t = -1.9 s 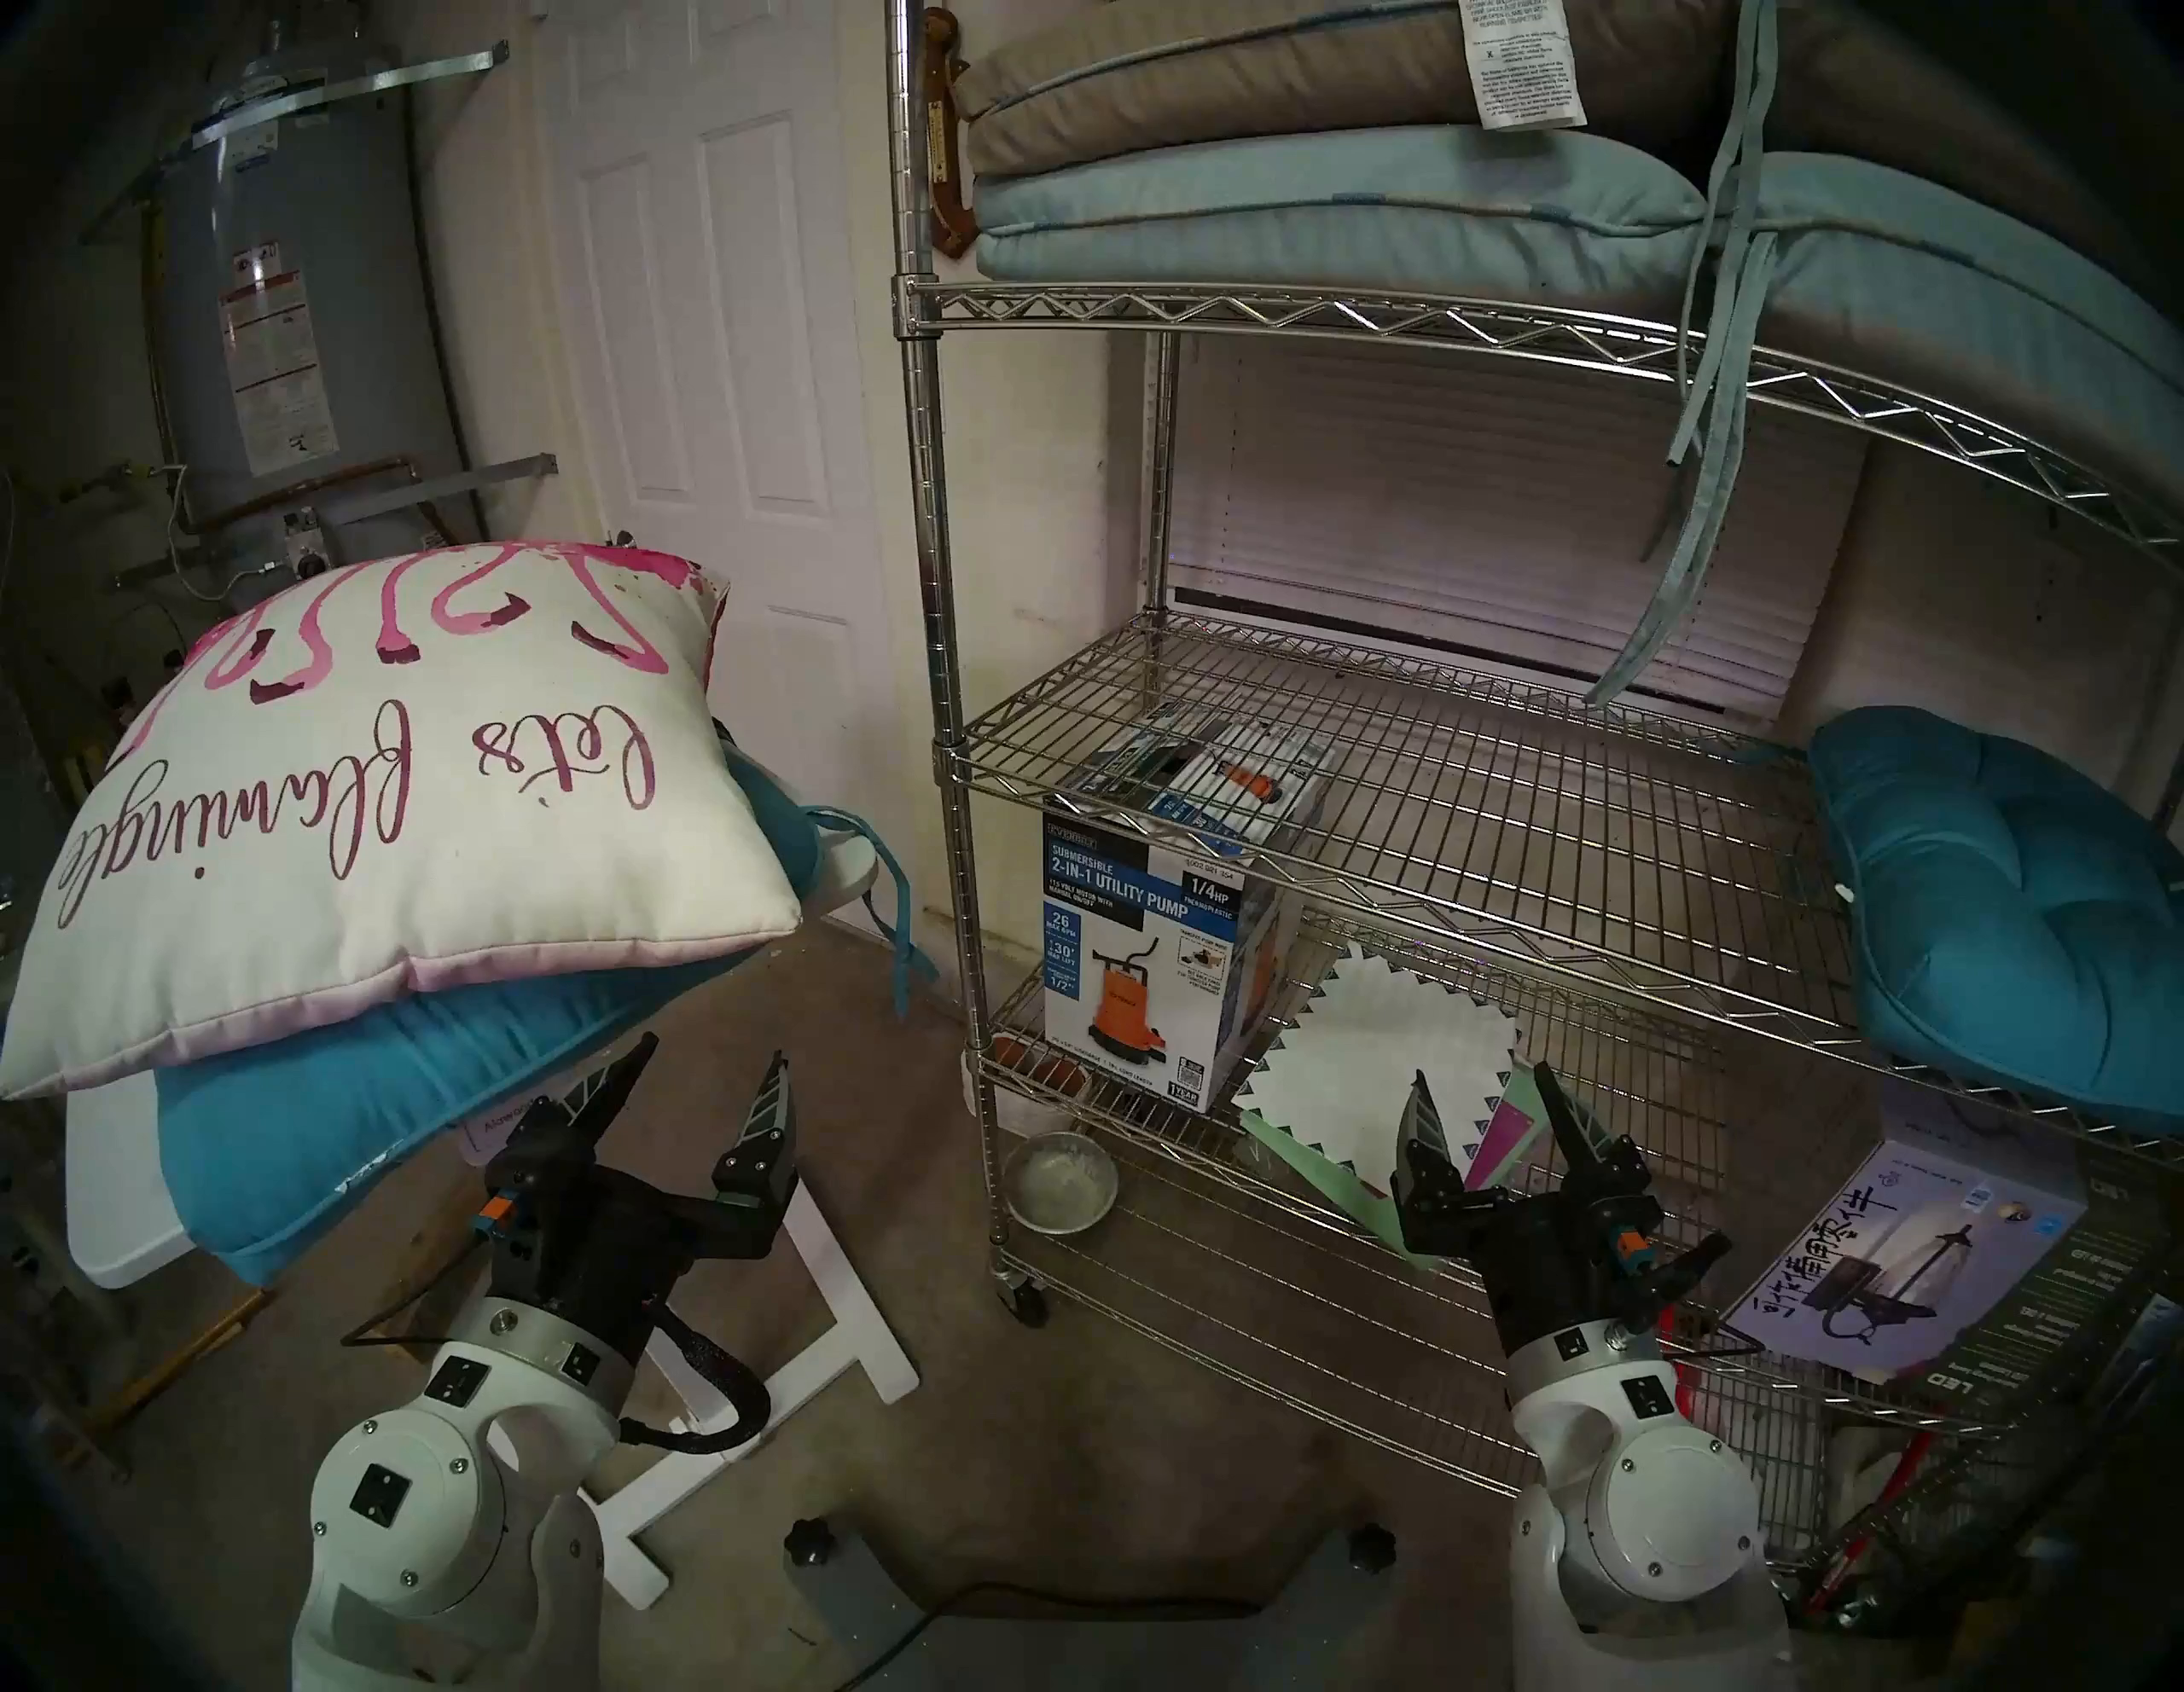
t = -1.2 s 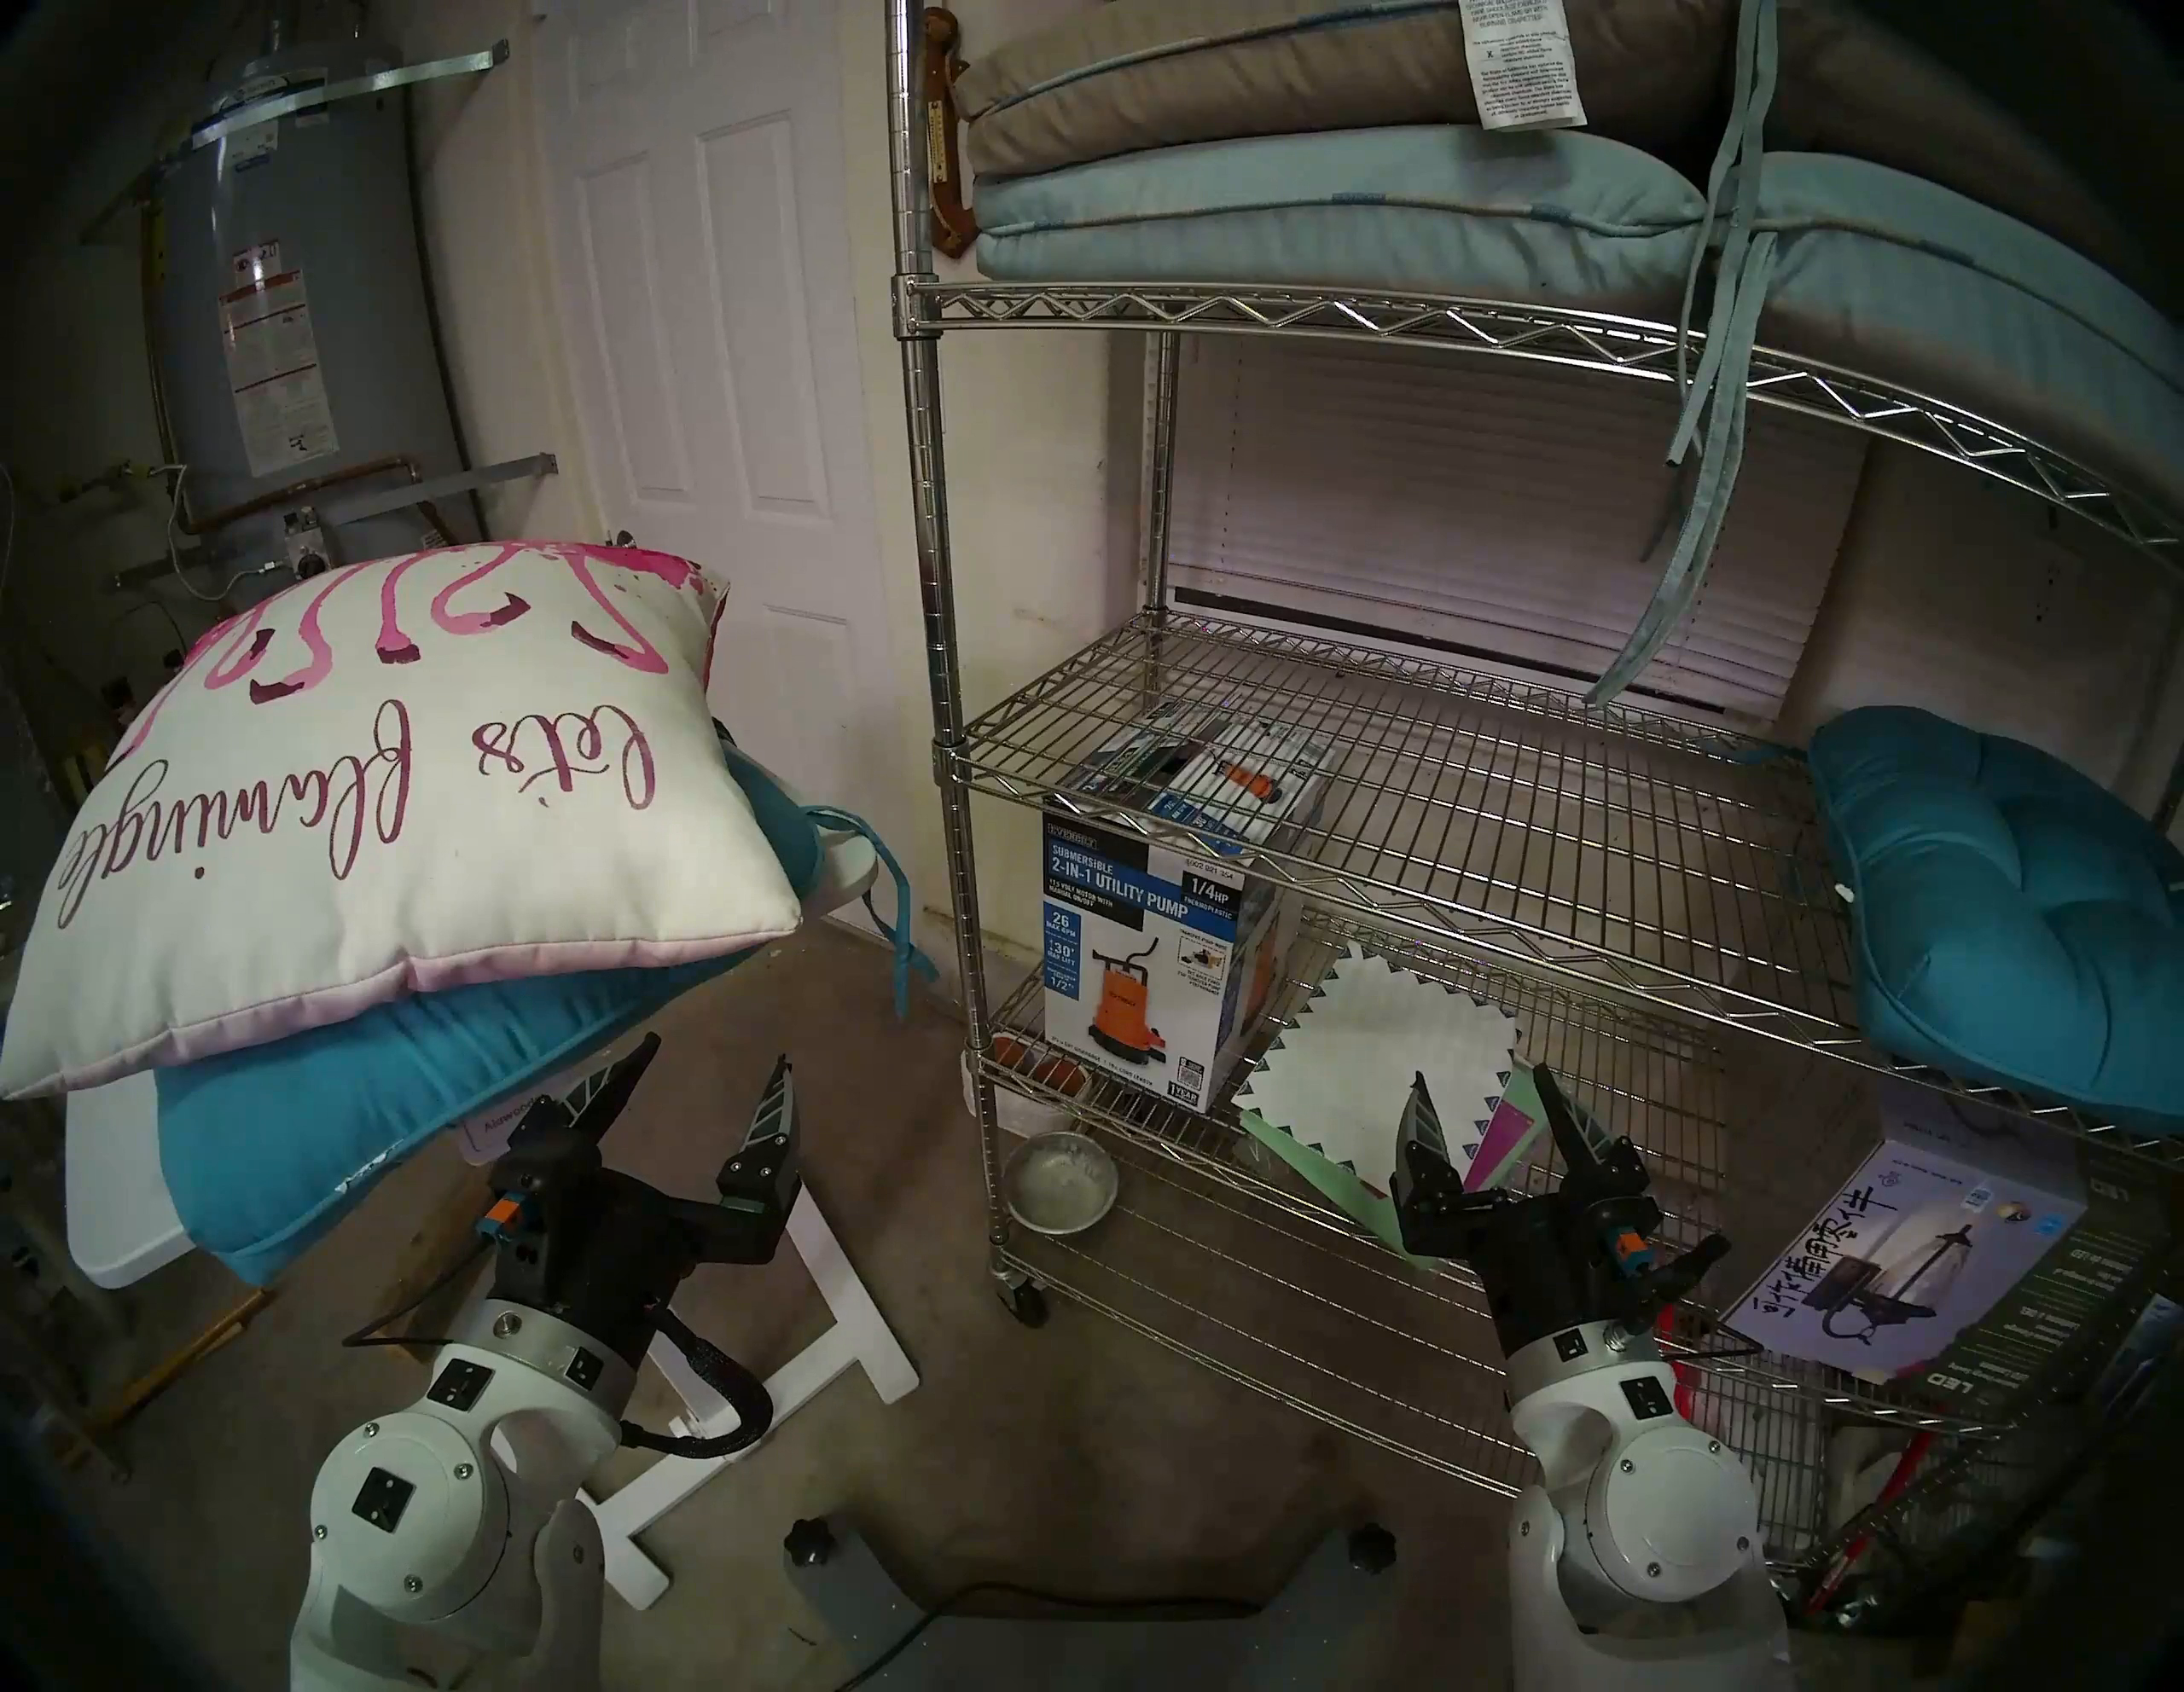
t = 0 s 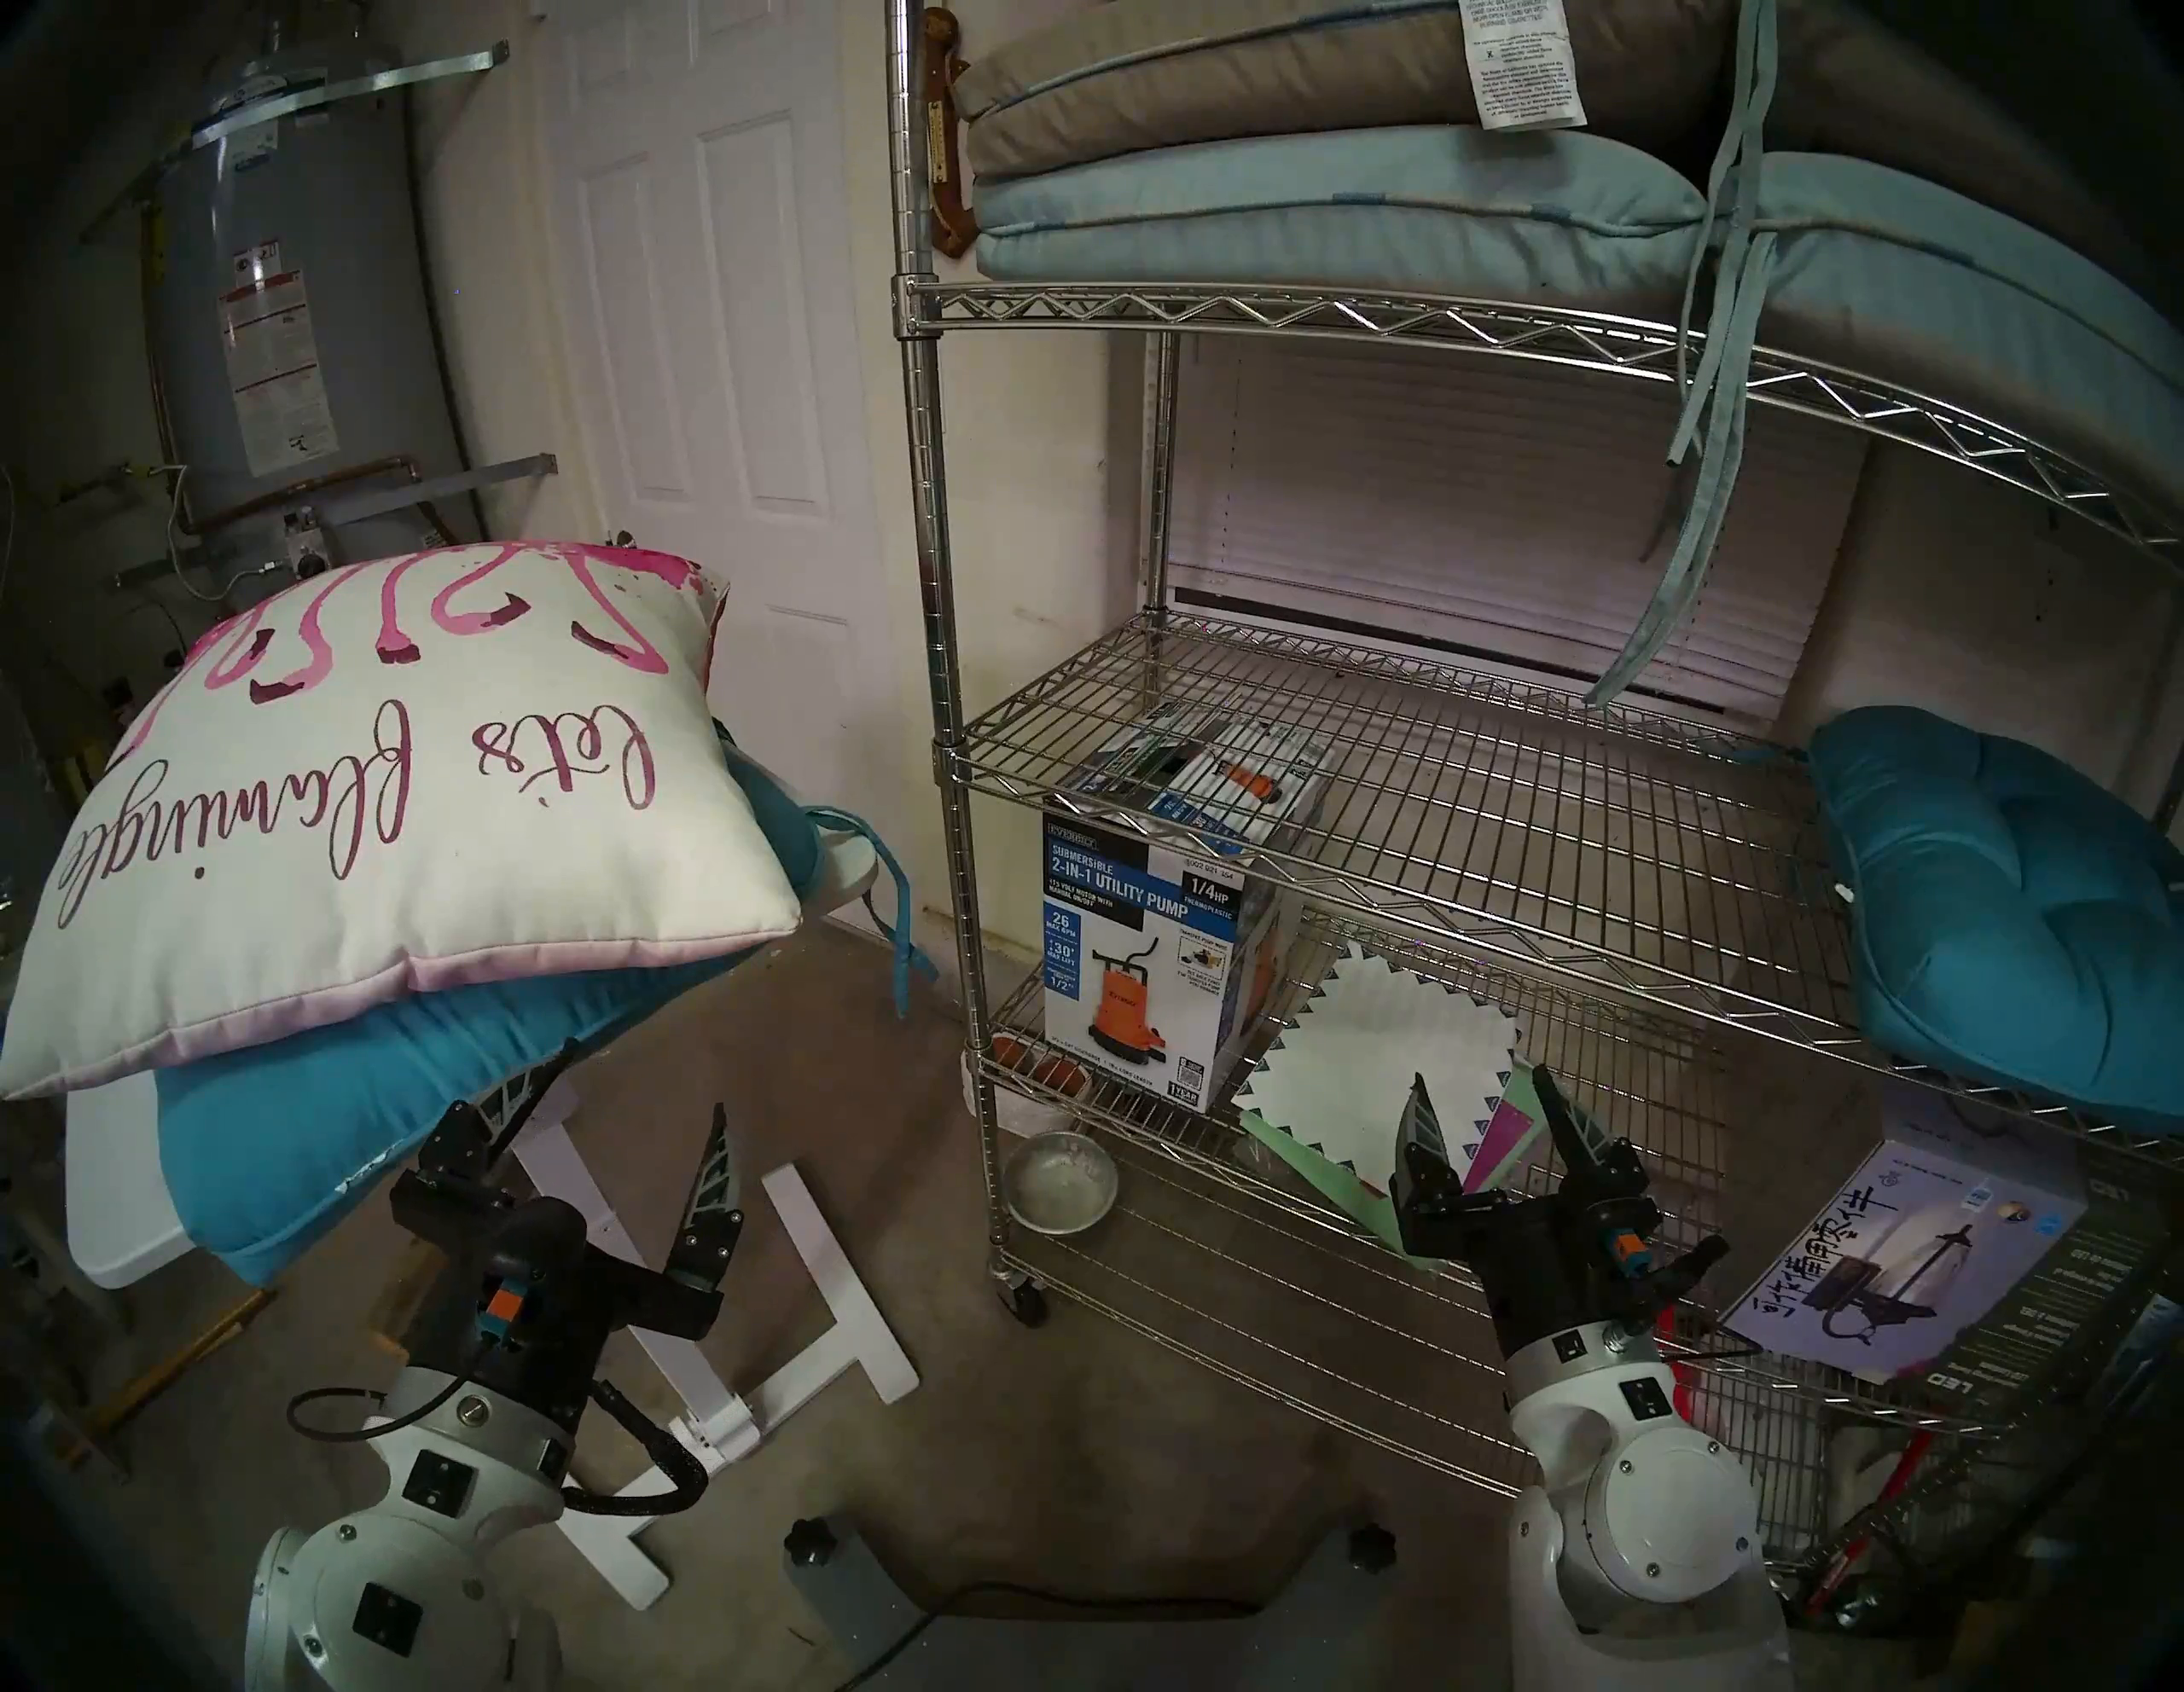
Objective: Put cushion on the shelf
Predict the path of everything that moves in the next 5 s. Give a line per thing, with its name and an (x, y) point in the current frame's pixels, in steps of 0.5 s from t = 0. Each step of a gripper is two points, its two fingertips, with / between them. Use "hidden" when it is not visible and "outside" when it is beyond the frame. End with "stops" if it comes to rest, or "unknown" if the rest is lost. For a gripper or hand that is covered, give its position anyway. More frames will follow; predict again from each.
robot's left gripper: (578, 1055)/(723, 1111) (466, 1047)/(623, 1099) (315, 1051)/(484, 1096) (177, 1106)/(315, 1156) outside/(187, 1184) outside outside outside/(169, 1116) outside outside/(157, 1073) outside/(164, 1033)

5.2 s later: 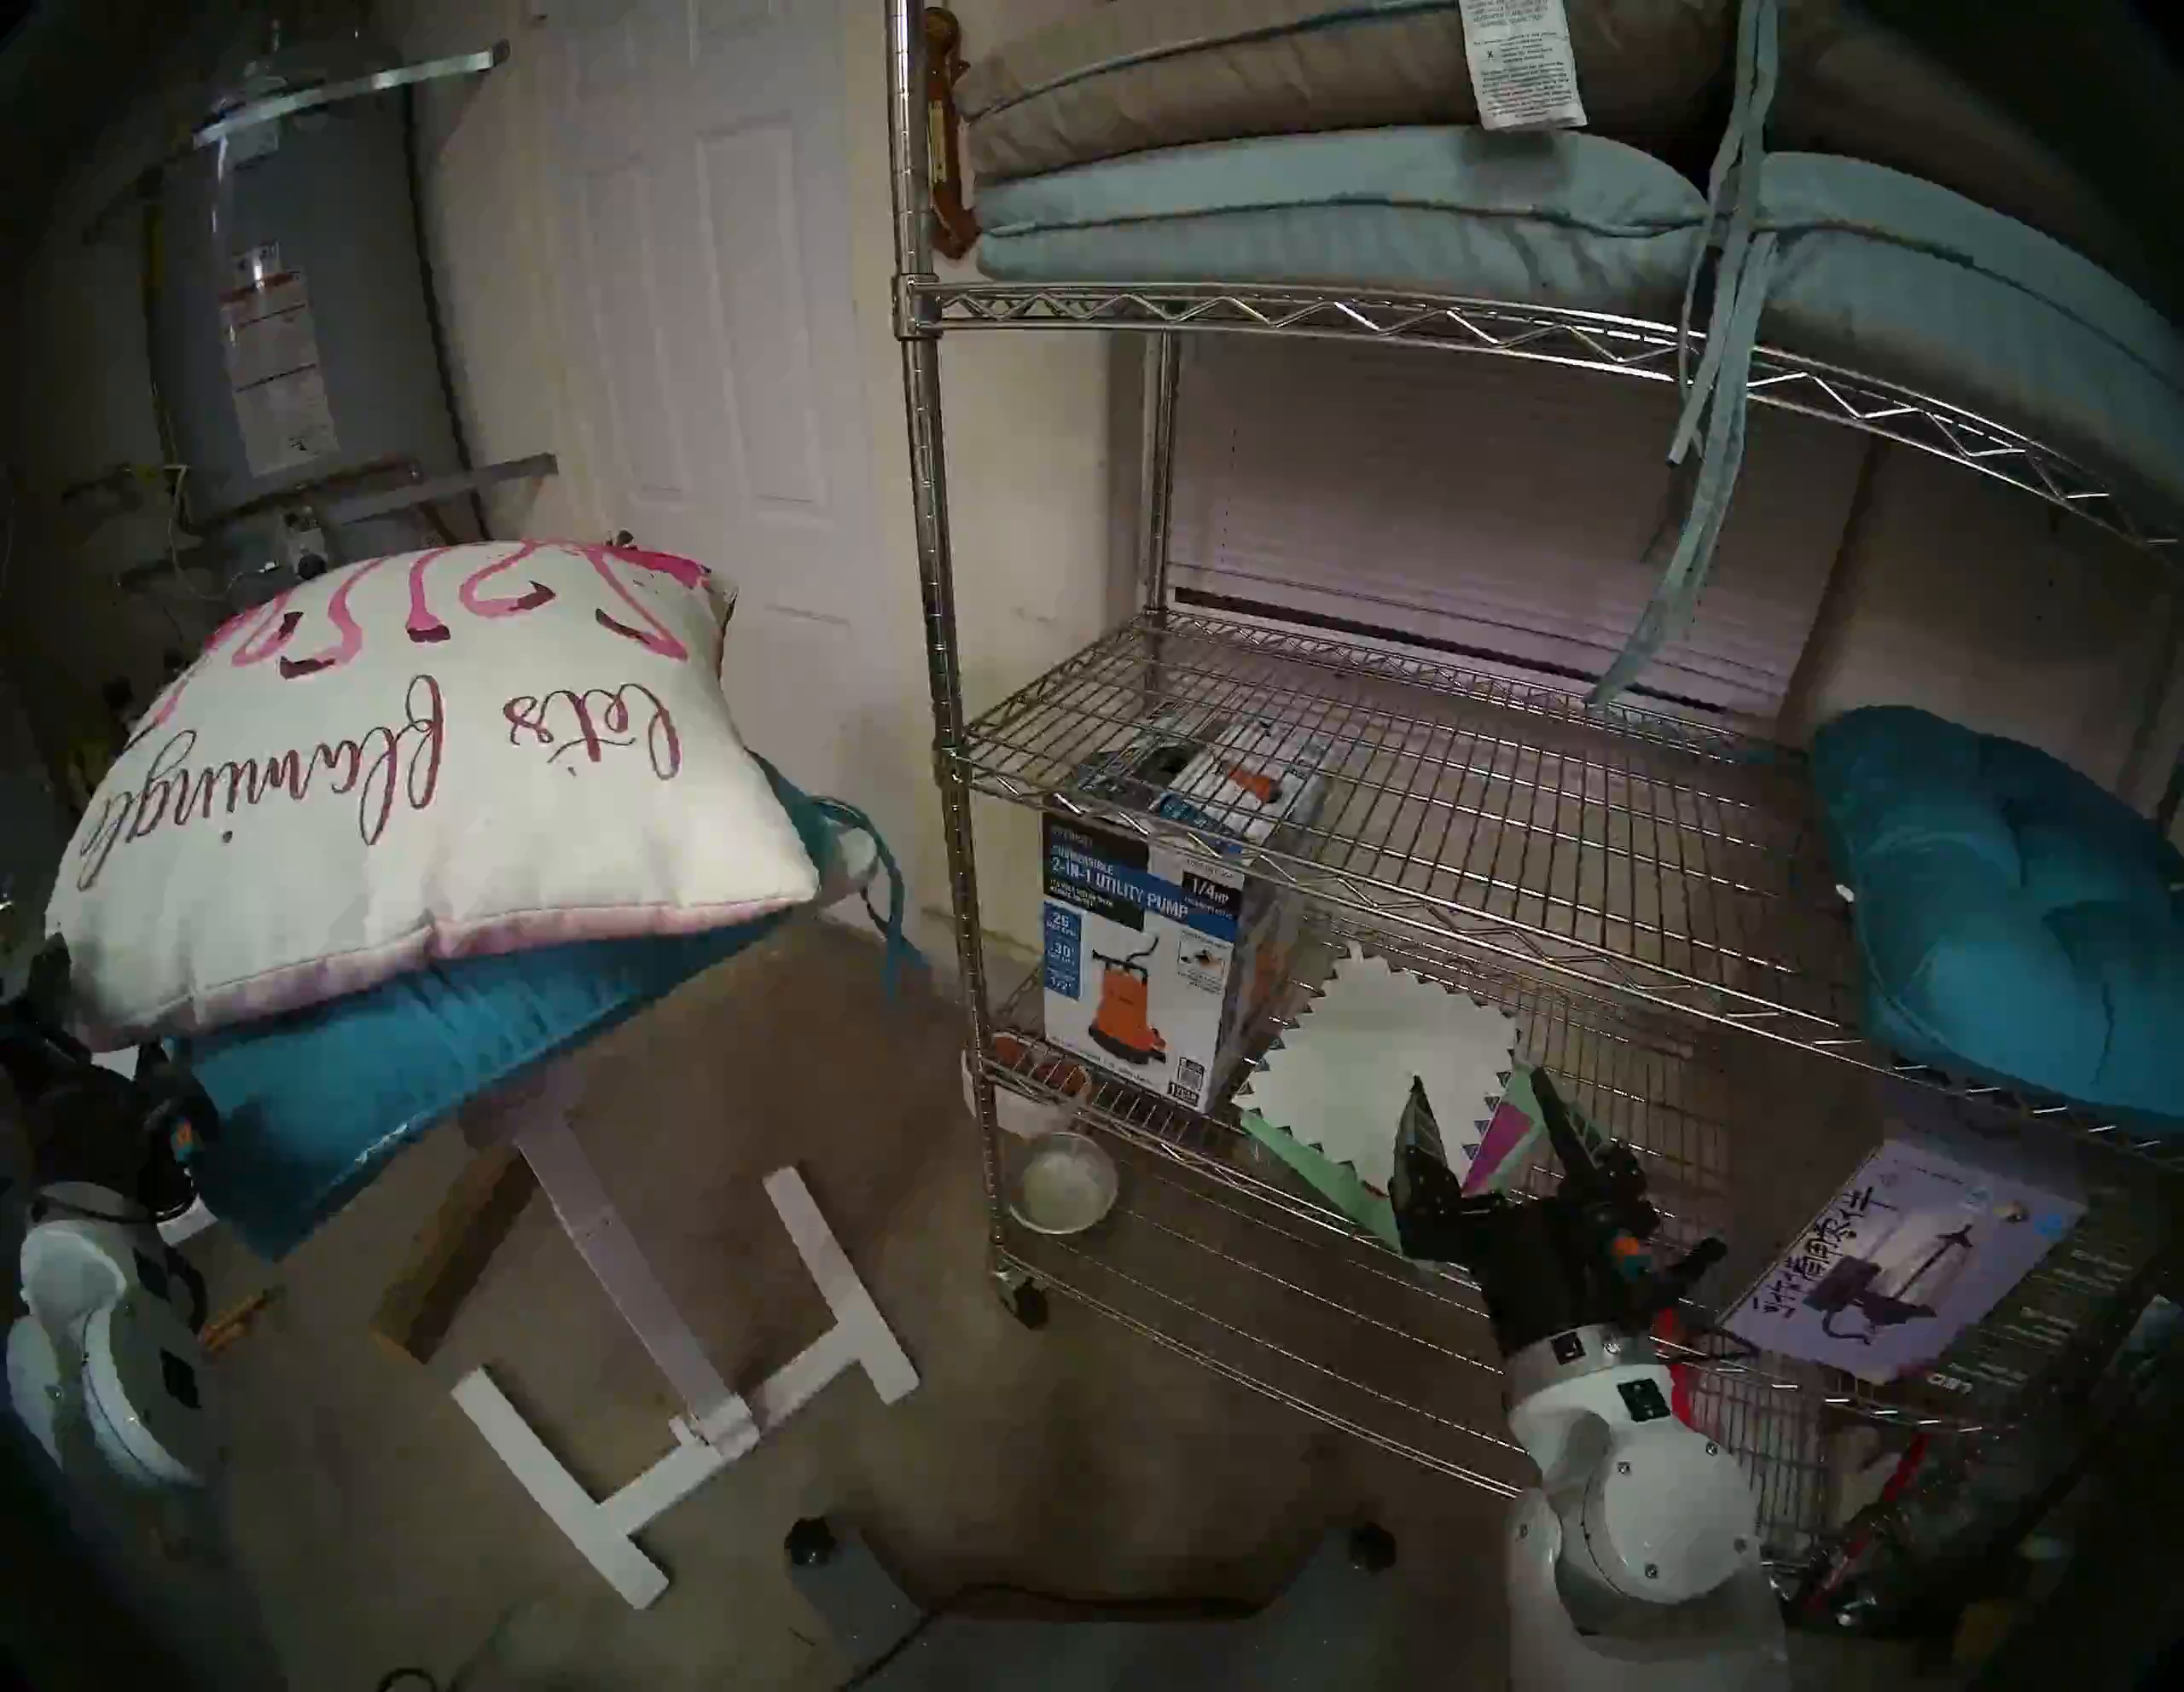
robot's right gripper: (1528, 1085)/(1414, 1085) (1528, 1085)/(1414, 1085) (1499, 1048)/(1377, 1074) (1378, 1029)/(1249, 1090) (1189, 1037)/(1051, 1143) (1018, 1070)/(896, 1216) (891, 1060)/(789, 1224) (781, 1033)/(704, 1197) (693, 1012)/(641, 1166) (599, 1005)/(569, 1150) (530, 957)/(515, 1091)

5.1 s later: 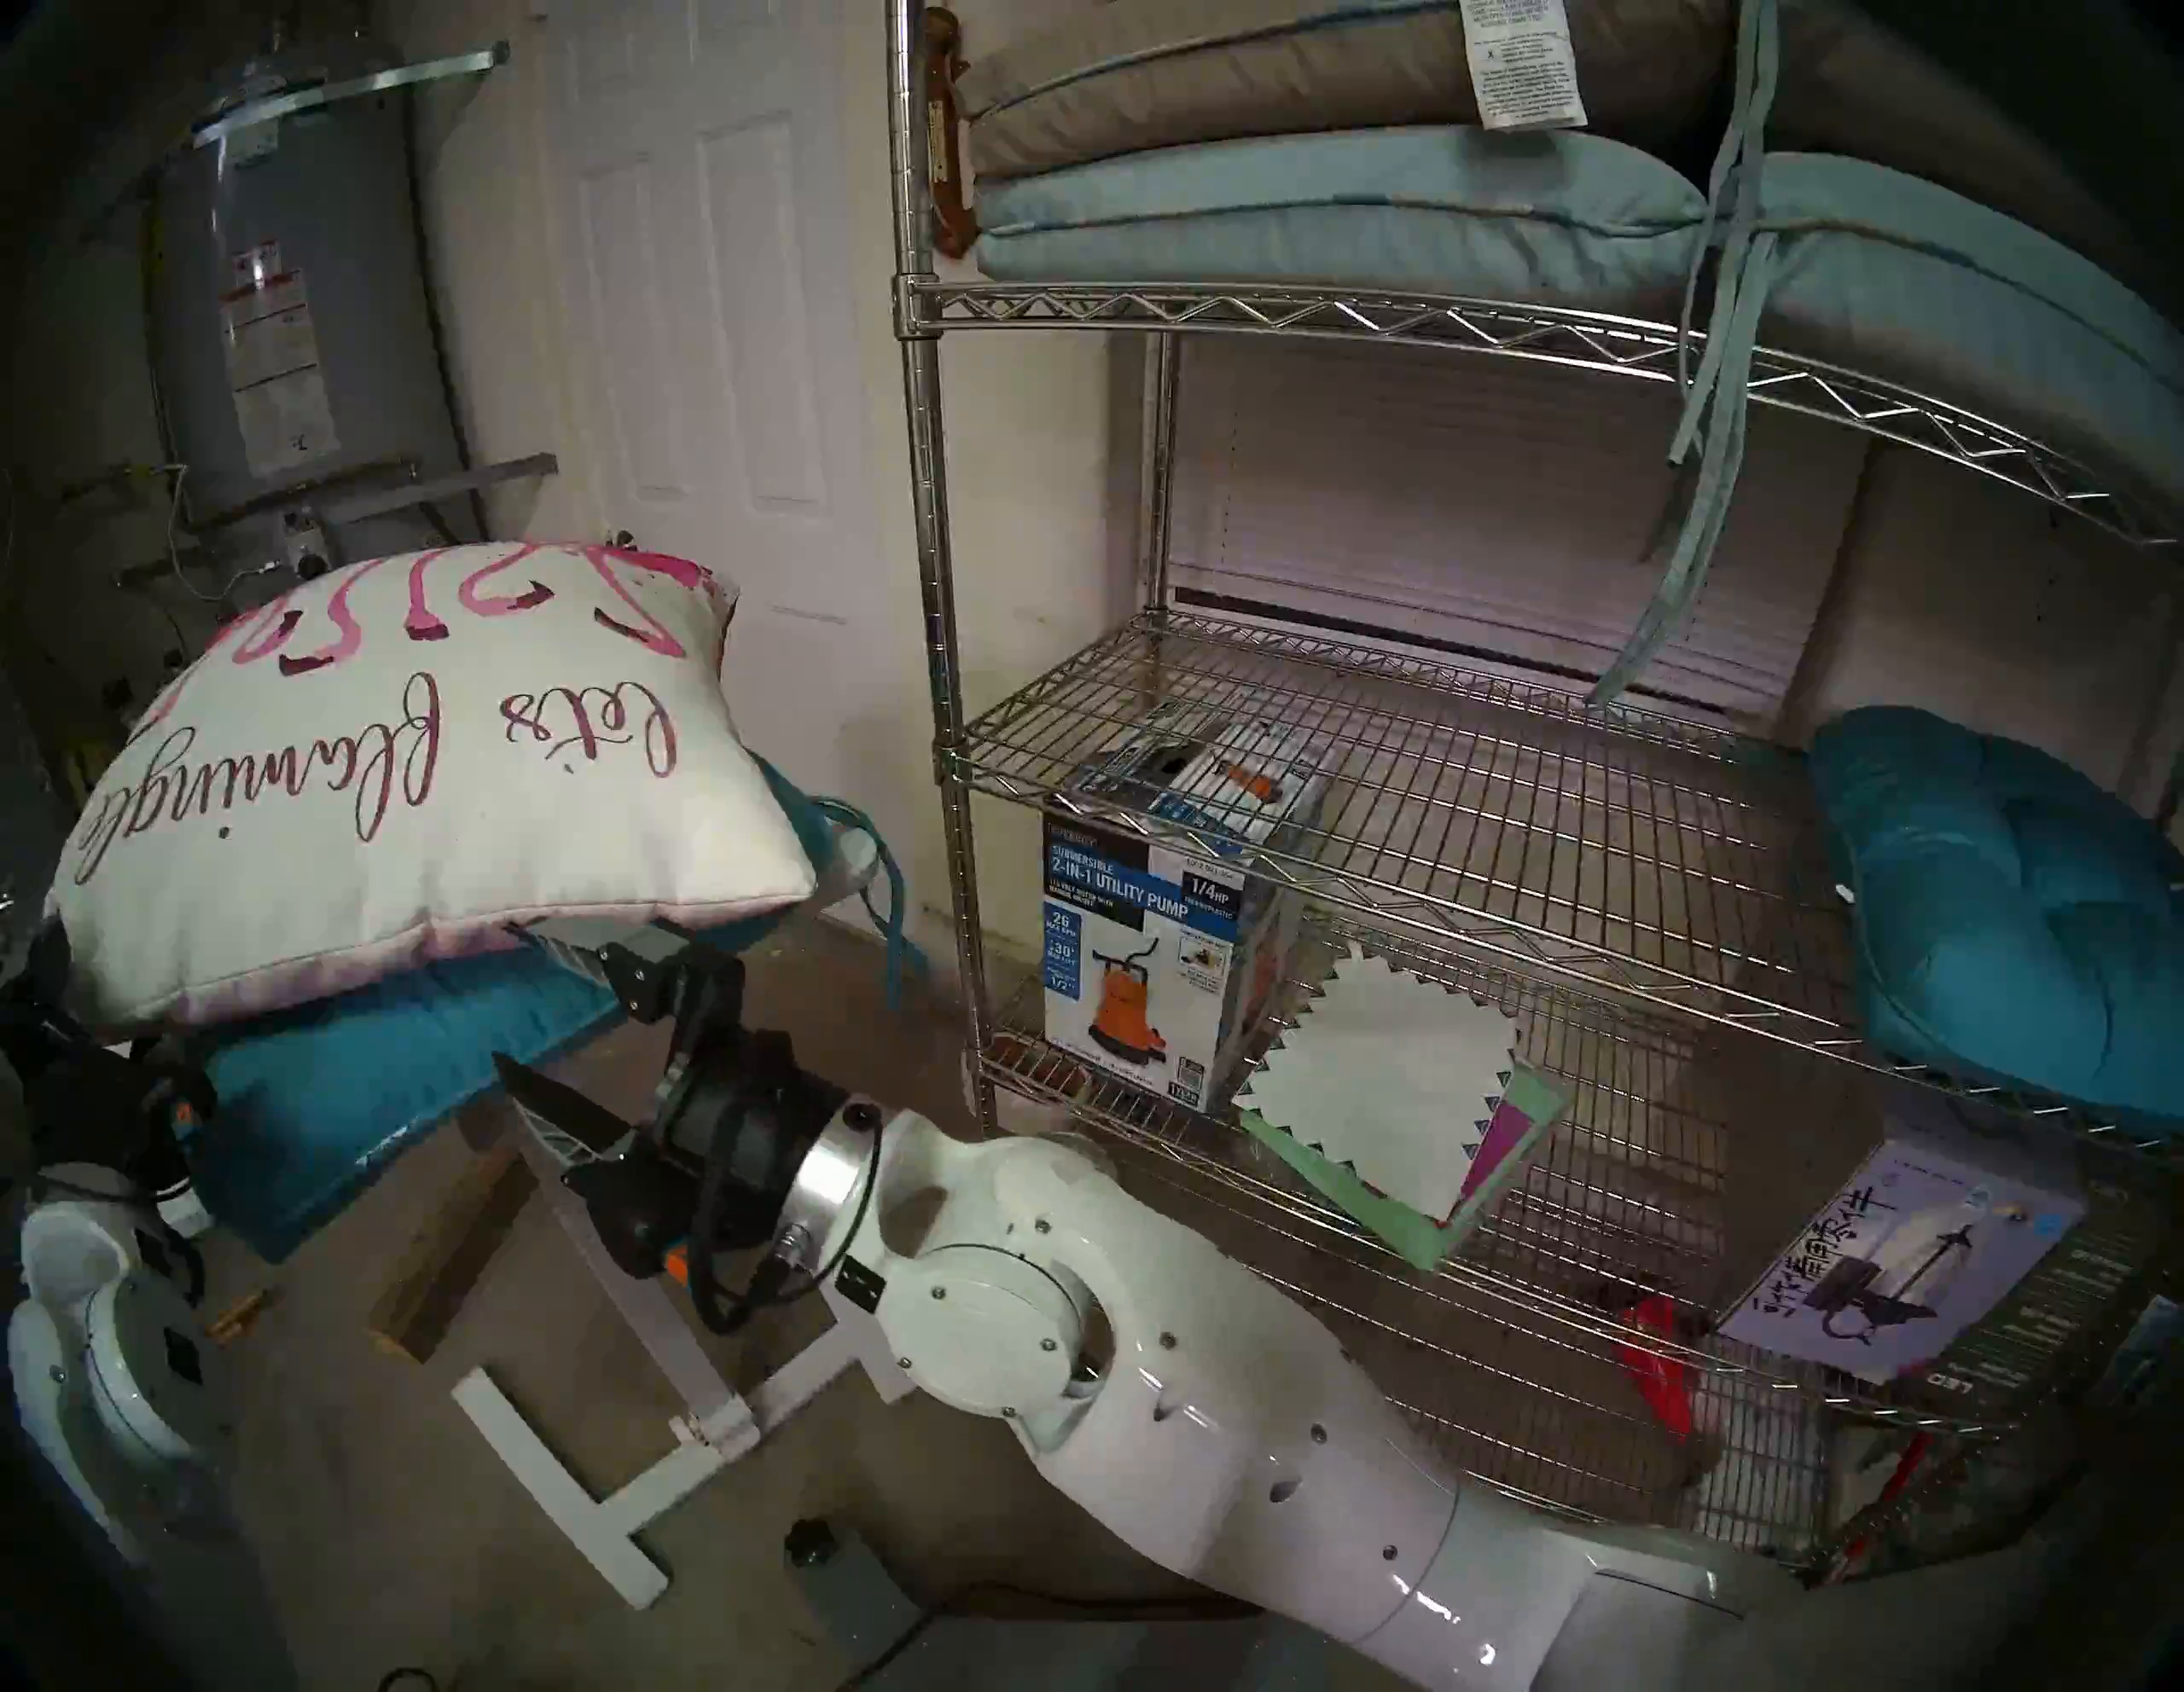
robot's left gripper: outside/(159, 1008) outside/(159, 1008) outside/(164, 1005) outside/(164, 1012) outside/(164, 1013) outside/(163, 1013) outside/(163, 1011) outside/(163, 1010) outside/(164, 1014) outside/(151, 983) (140, 938)/(146, 953)
robot's right gripper: (521, 926)/(505, 1059) (560, 790)/(532, 906) (622, 738)/(588, 836) (624, 852)/(597, 931) (710, 781)/(670, 846) (656, 794)/(621, 861) (717, 791)/(680, 856) (736, 773)/(701, 839) (705, 836)/(699, 845) (683, 870)/(680, 874) (686, 855)/(683, 859)

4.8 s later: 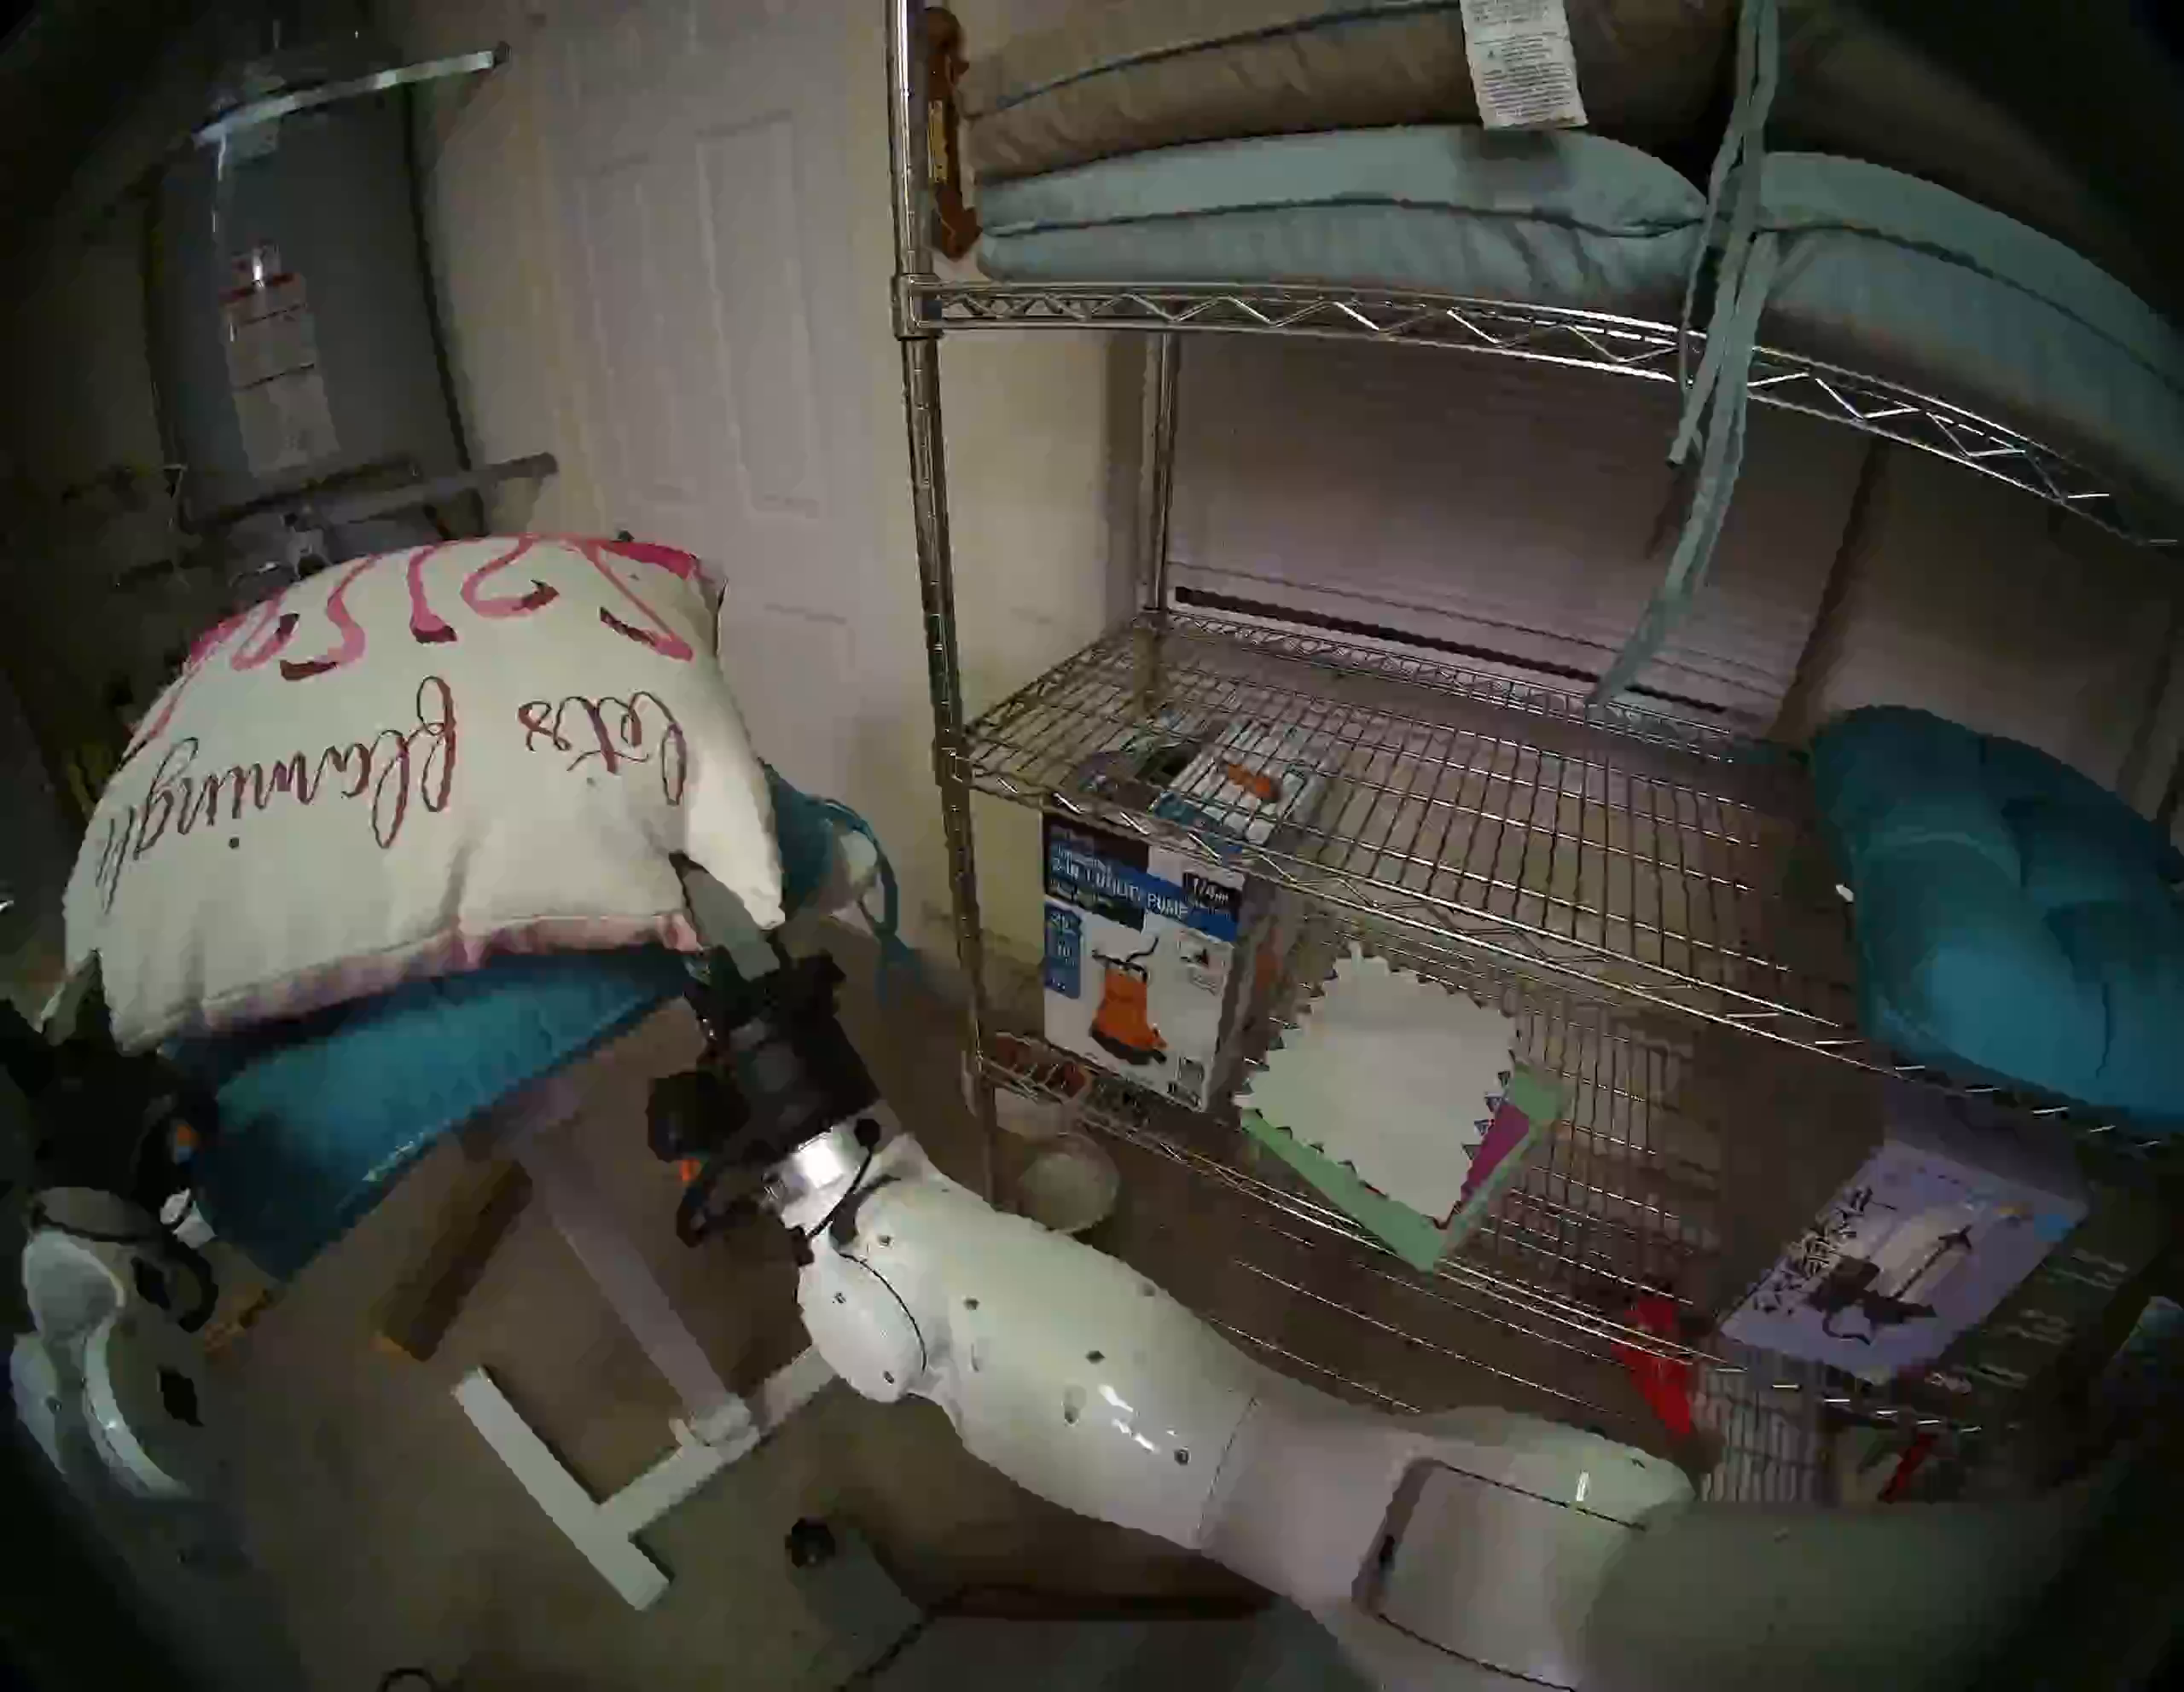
white and pink flamingo cushion: (430, 774) (440, 750) (478, 727) (566, 705) (631, 690) (682, 674) (734, 655) (776, 638) (809, 626) (845, 615) (901, 623)
robot's left gripper: (140, 953)/(146, 968) (141, 897)/(148, 912) (163, 834)/(174, 849) (239, 754)/(255, 771) (293, 701)/(310, 719) (344, 659)/(363, 678) (449, 564)/(470, 585) (520, 508)/(543, 530) (569, 468)/(592, 491) (620, 434)/(643, 458) (657, 411)/(680, 437)
robot's right gripper: (682, 866)/(679, 870) (705, 833)/(702, 837) (760, 793)/(757, 796) (860, 779)/(856, 782) (930, 781)/(925, 784) (982, 780)/(977, 782) (1068, 750)/(1063, 751) (1117, 747)/(1112, 749) (1151, 732)/(1146, 734) (1203, 717)/(1198, 719) (1272, 675)/(1267, 677)

